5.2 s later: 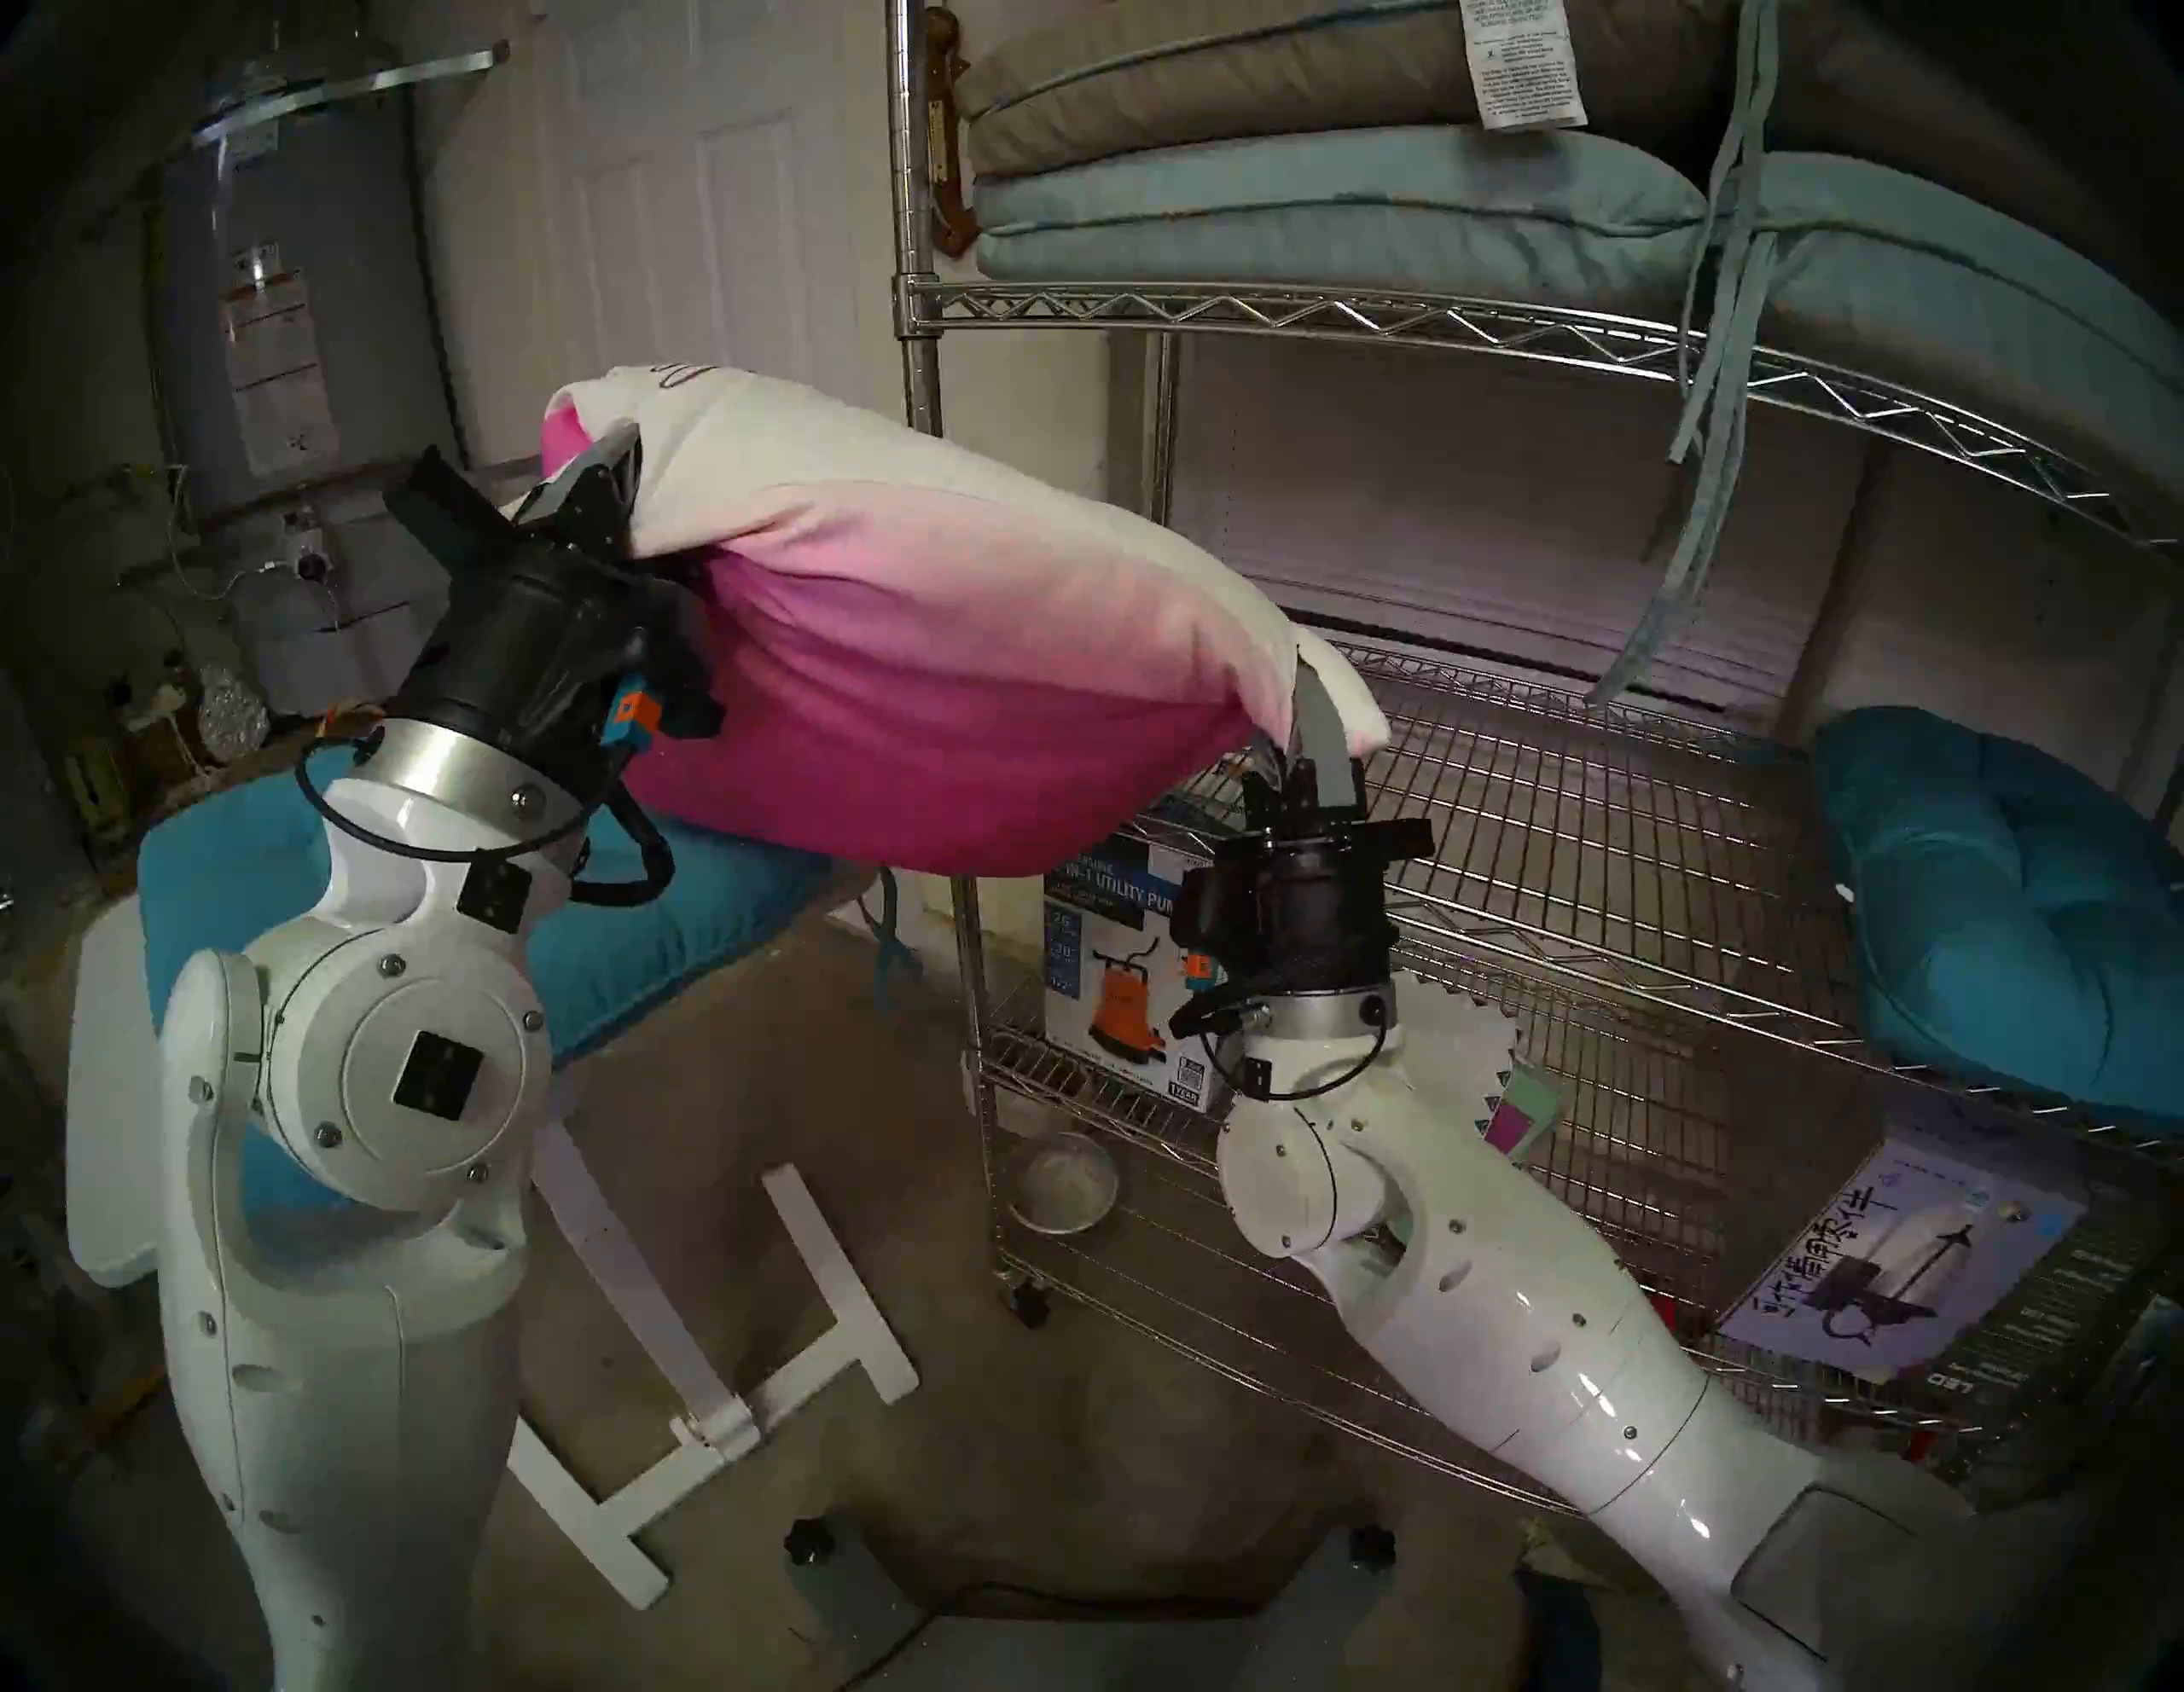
white and pink flamingo cushion: (928, 631) (935, 628) (935, 614) (894, 626) (933, 627) (1015, 616) (1059, 590) (1123, 559) (1193, 533) (1181, 483) (1169, 440)
robot's left gripper: (670, 410)/(693, 435) (637, 384)/(659, 411) (601, 361)/(621, 387) (590, 409)/(608, 435) (690, 392)/(706, 419) (798, 368)/(810, 395) (854, 291)/(865, 317) (945, 212)/(954, 239) (1039, 158)/(1047, 186) (1000, 85)/(1009, 111) (984, 37)/(993, 61)
robot's right gripper: (1302, 656)/(1297, 658) (1324, 629)/(1317, 631) (1324, 562)/(1315, 564) (1080, 593)/(1071, 595) (1193, 569)/(1184, 571) (1296, 559)/(1287, 560) (1318, 519)/(1310, 521) (1381, 481)/(1373, 483) (1468, 460)/(1460, 461) (1442, 388)/(1434, 390) (1410, 317)/(1402, 320)

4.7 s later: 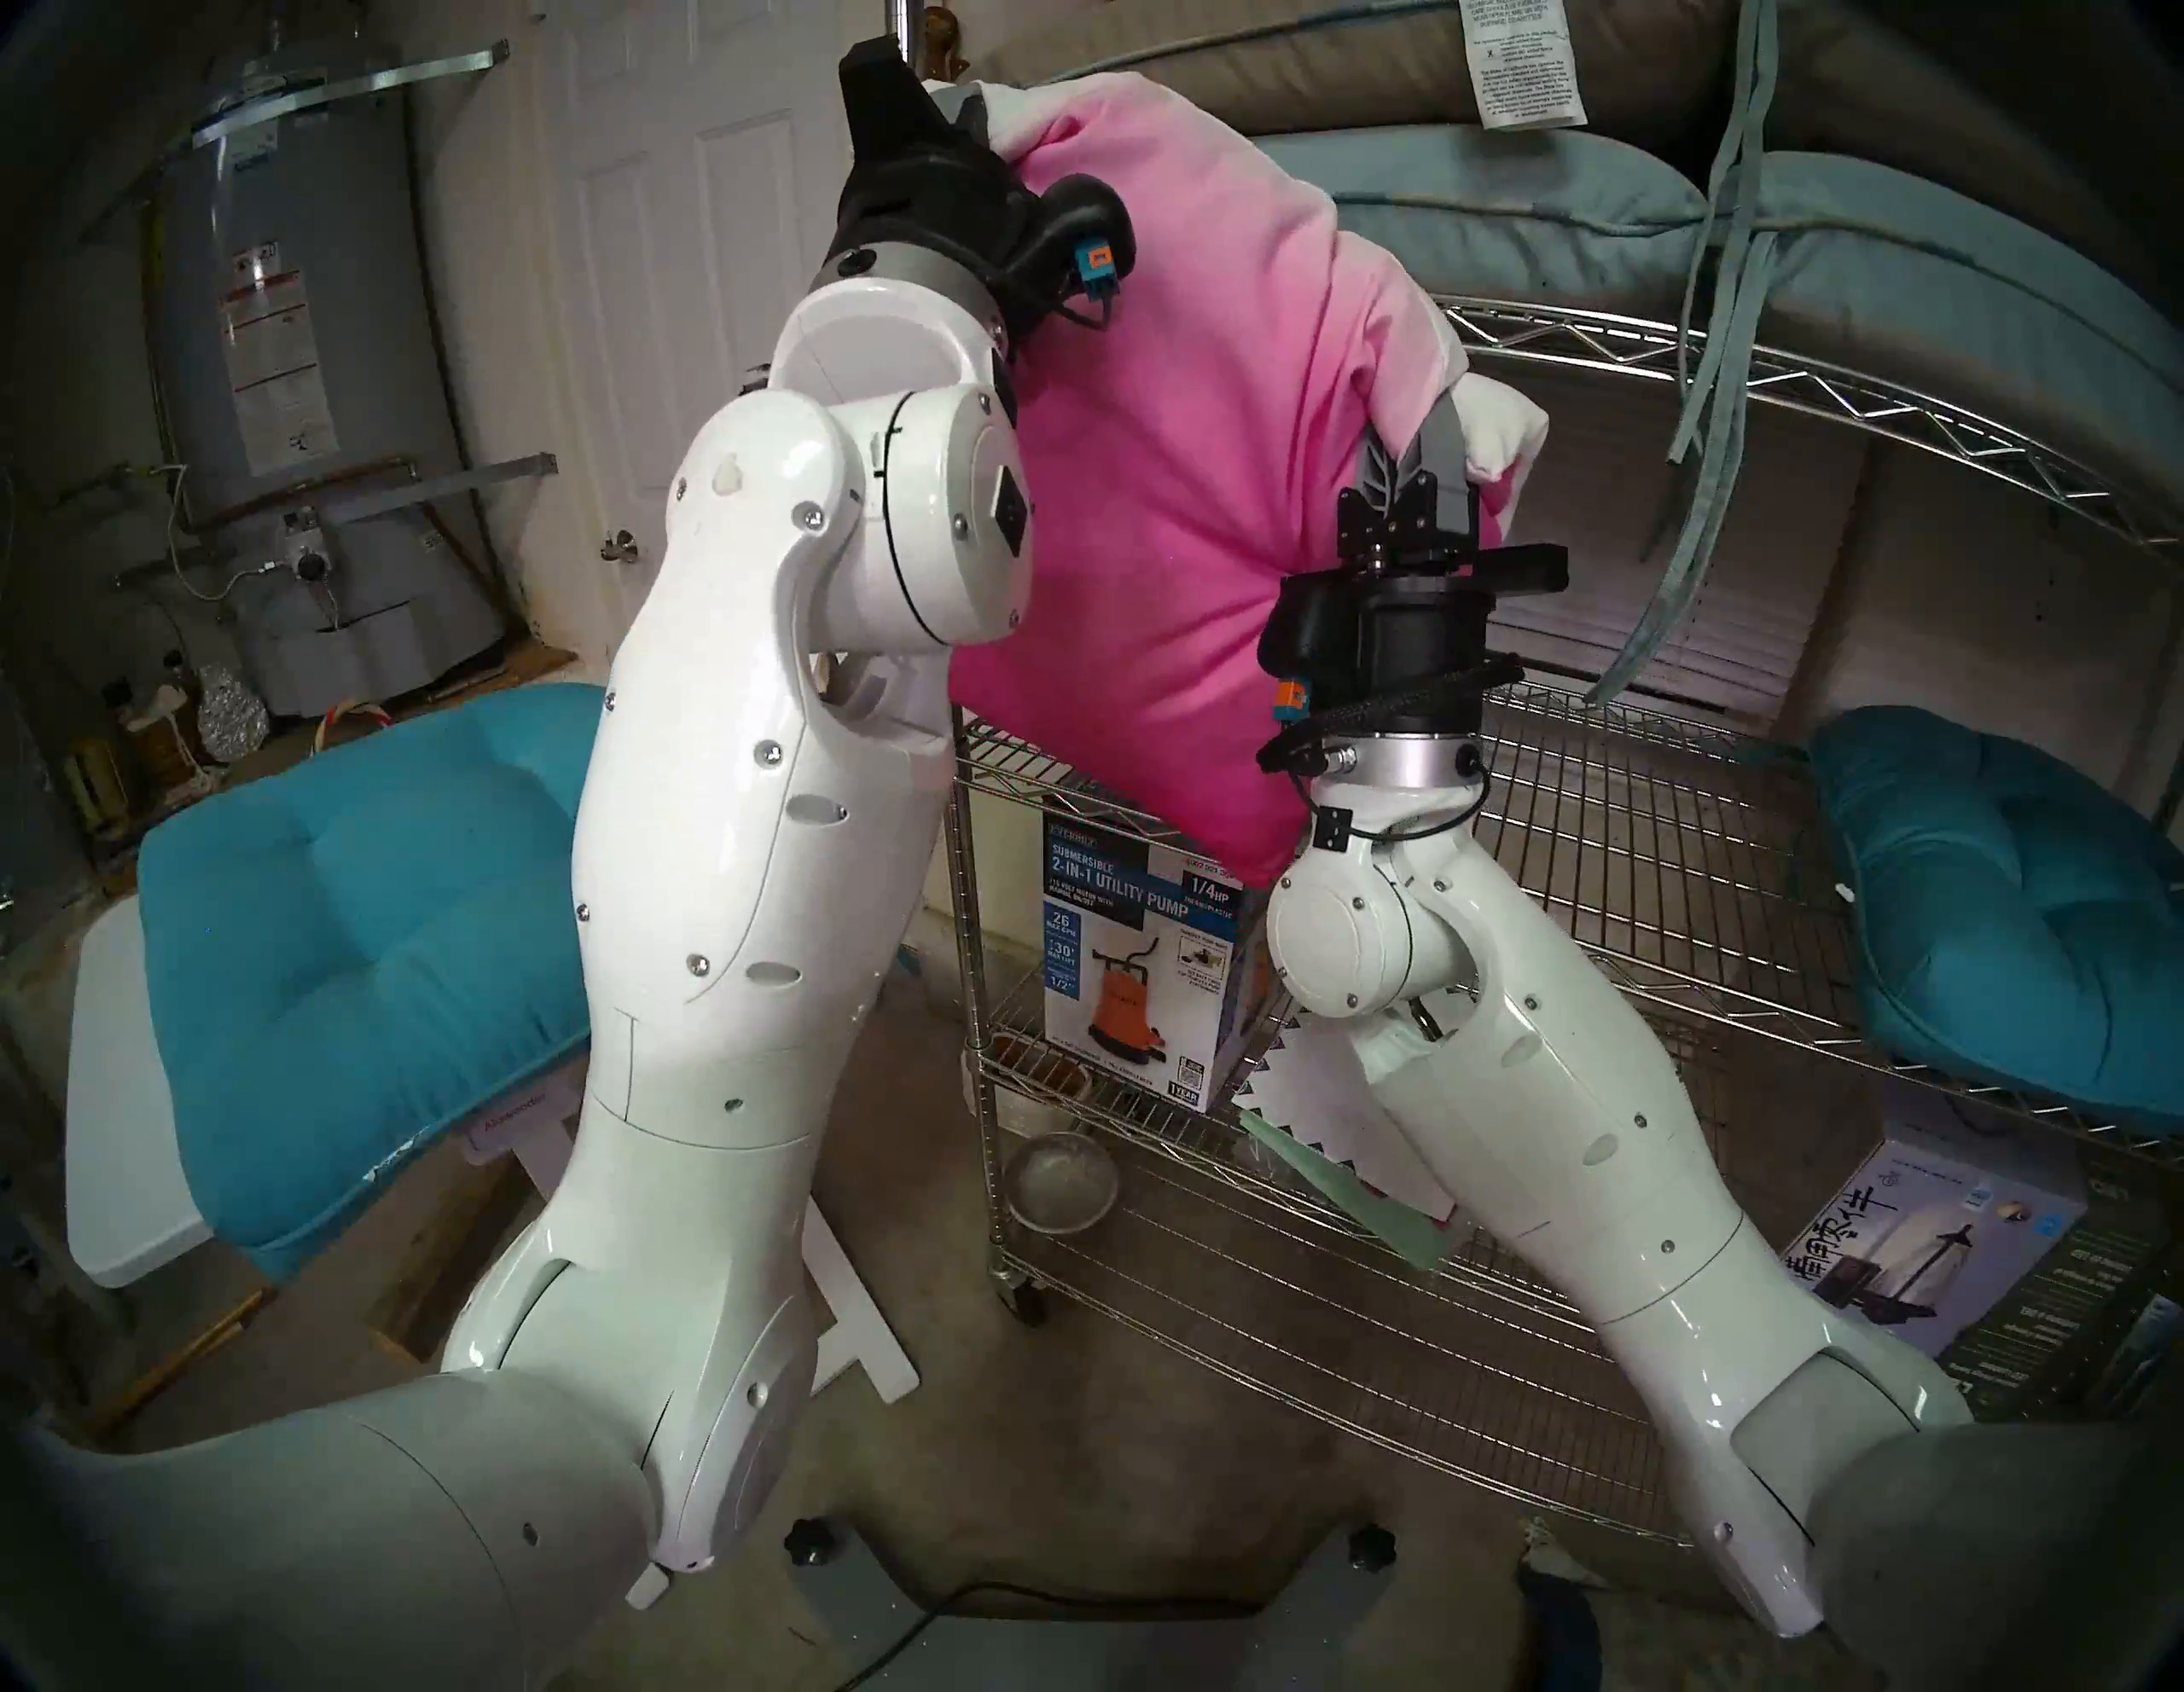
white and pink flamingo cushion: (1167, 461) (1170, 426) (1174, 423) (1201, 423) (1198, 443) (1211, 498) (1222, 515) (1228, 546) (1225, 563) (1205, 573) (1215, 583)
robot's left gripper: (983, 63)/(992, 89) (1007, 30)/(1015, 53) (1104, 18)/(1112, 42) (1144, 11)/(1155, 35) (1078, 64)/(1091, 91) (968, 179)/(983, 206) (943, 216)/(958, 242) (1063, 278)/(1078, 304) (1146, 297)/(1159, 324) (1158, 336)/(1171, 361) (1220, 361)/(1231, 386)
robot's right gripper: (1426, 355)/(1418, 358) (1421, 307)/(1413, 310) (1501, 316)/(1493, 318) (1549, 338)/(1541, 340) (1544, 372)/(1536, 374) (1524, 491)/(1516, 493) (1557, 505)/(1549, 507) (1535, 550)/(1527, 551) (1539, 563)/(1533, 565) (1493, 535)/(1488, 537) (1517, 502)/(1512, 505)

